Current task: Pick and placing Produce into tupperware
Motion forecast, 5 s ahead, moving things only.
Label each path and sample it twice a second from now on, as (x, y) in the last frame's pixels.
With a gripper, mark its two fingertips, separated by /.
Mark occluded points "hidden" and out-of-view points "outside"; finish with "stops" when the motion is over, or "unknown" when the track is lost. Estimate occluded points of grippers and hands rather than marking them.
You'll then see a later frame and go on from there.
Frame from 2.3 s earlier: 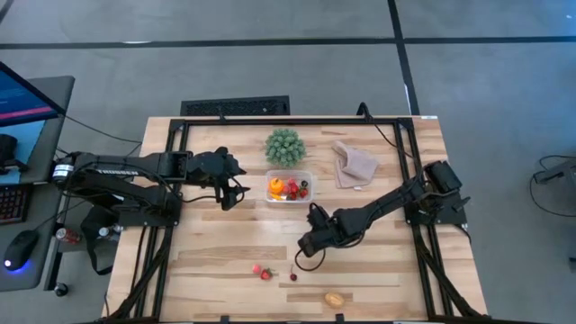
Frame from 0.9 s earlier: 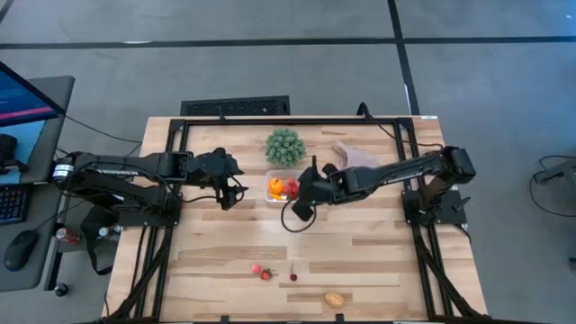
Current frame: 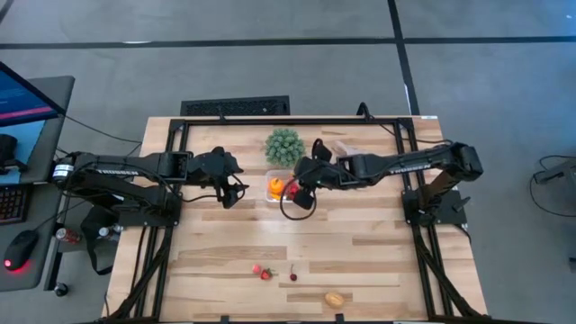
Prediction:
robot's left gripper: (243, 172)/(248, 186) (244, 173)/(249, 187) (245, 172)/(250, 185) (245, 171)/(250, 184) (243, 172)/(249, 186) (243, 170)/(249, 184) (245, 178)/(249, 193) (250, 205)/(248, 221) (241, 238)/(235, 253) (245, 257)/(239, 272) (257, 261)/(252, 276)
robot's right gripper: (295, 175)/(295, 174) (296, 170)/(296, 169) (298, 172)/(298, 172) (297, 175)/(298, 175) (294, 184)/(294, 183) (293, 186)/(296, 183) (298, 178)/(301, 170) (326, 210)/(327, 201) (360, 241)/(361, 233) (375, 243)/(377, 235) (376, 244)/(378, 237)

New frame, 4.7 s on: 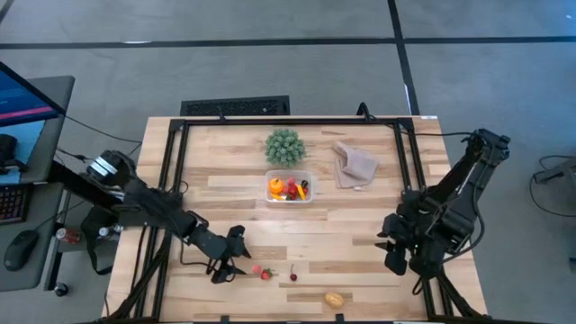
small pink fruit: (256, 268) (256, 268) (256, 268) (257, 259) (259, 237) (261, 214) (268, 201) (275, 190) (273, 191) stops
robot's left gripper: (250, 258)/(245, 273) (259, 262)/(255, 277) (259, 265)/(257, 273) (259, 265)/(258, 272) (266, 244)/(265, 251) (264, 215)/(264, 221) (272, 188)/(274, 194) (276, 187)/(278, 193) (276, 188)/(278, 194) (276, 187)/(279, 196) (281, 189)/(284, 197)
robot's right gripper: (376, 244)/(378, 237) (376, 244)/(378, 237) (376, 243)/(378, 235) (375, 239)/(376, 232) (374, 236)/(376, 229) (373, 233)/(375, 226) (371, 233)/(373, 227) (368, 230)/(371, 223) (367, 228)/(370, 222) (365, 227)/(368, 221) (362, 229)/(365, 223)

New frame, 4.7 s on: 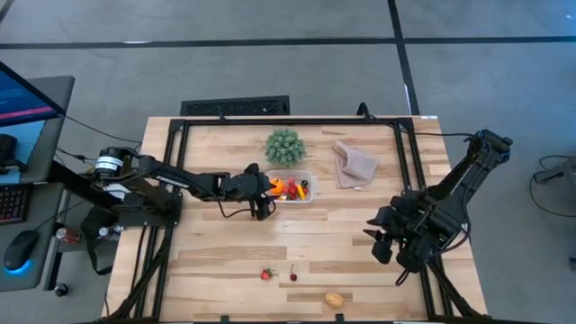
yellow elongated vegetable: (301, 192) (301, 192) (300, 195) (298, 200) (296, 206) (294, 212) (291, 218) stops
clear plastic tupperware: (289, 186) (289, 186) (289, 189) (289, 194) (289, 198) (289, 203) (289, 207) stops
robot's left gripper: (276, 187)/(279, 196) (277, 192)/(280, 199) (270, 198)/(273, 206) (269, 198)/(272, 206) (267, 198)/(269, 206) (274, 198)/(276, 206) (270, 198)/(270, 207) (237, 180)/(237, 190) (221, 175)/(222, 185) stops
robot's right gripper: (364, 230)/(367, 223) (359, 238)/(361, 232) (348, 293)/(349, 284) (334, 308)/(338, 297) (333, 299)/(341, 289) (334, 296)/(342, 286) (340, 302)/(347, 291) (335, 301)/(342, 290) (330, 302)/(335, 294) (326, 322)/(331, 313) (343, 304)/(350, 297)

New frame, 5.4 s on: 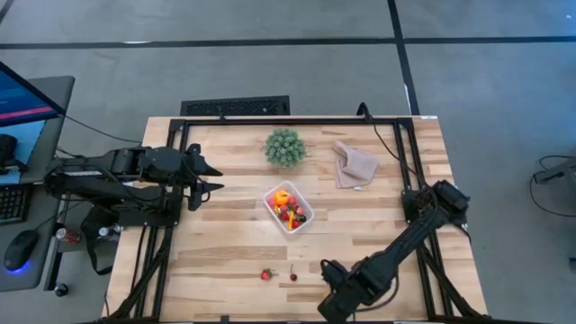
tan potato: hidden hidden hidden hidden hidden hidden hidden hidden hidden (318, 266) (305, 253)
robot's right gripper: (334, 303)/(342, 294) (329, 305)/(342, 288) (330, 306)/(343, 289) (329, 306)/(342, 291) (328, 313)/(341, 300) (330, 310)/(342, 298) (332, 307)/(341, 298) (329, 303)/(337, 295) (321, 292)/(329, 285) (314, 274)/(321, 267) (303, 259)/(309, 251)

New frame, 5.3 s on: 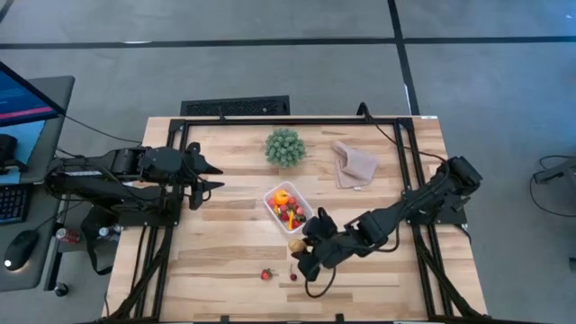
tan potato: (297, 246) (293, 219) (292, 216) (290, 214) (289, 212) hidden hidden hidden (292, 212) stops
robot's left gripper: (223, 173)/(224, 183) (226, 171)/(227, 181) (227, 168)/(228, 178) (227, 168)/(228, 178) (231, 170)/(232, 180) (231, 170)/(232, 180) (231, 170)/(232, 180) (231, 170)/(233, 180) (239, 179)/(240, 189) (255, 201)/(255, 211) (254, 206)/(256, 215)
robot's right gripper: (292, 254)/(298, 244) (289, 227)/(295, 217) (290, 201)/(298, 193) (285, 211)/(292, 204) (286, 208)/(294, 201) (286, 206)/(294, 199) (286, 206)/(294, 199) (287, 204)/(294, 194) (318, 208)/(322, 196) (346, 207)/(348, 198) (362, 227)/(364, 220)

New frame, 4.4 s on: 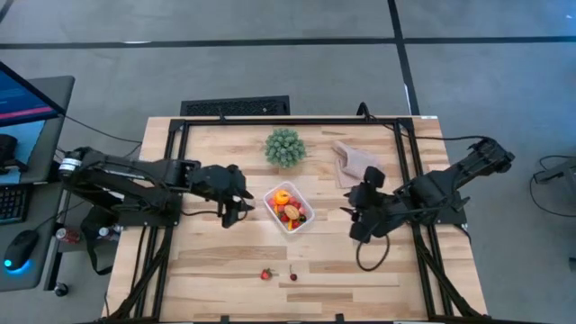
robot's left gripper: (252, 198)/(253, 208) (255, 209)/(255, 218) (251, 227)/(252, 235) (255, 262)/(256, 272) (253, 264)/(255, 274) (258, 271)/(261, 284) (262, 266)/(266, 279) stops
robot's right gripper: (341, 207)/(343, 197) (360, 222)/(362, 215) (365, 249)/(366, 242) (371, 257)/(371, 250) (372, 258)/(372, 251) (372, 257)/(372, 250) (372, 256)/(372, 249) (372, 254)/(373, 247) (372, 254)/(372, 247) (370, 251)/(371, 245) (368, 249)/(369, 243)

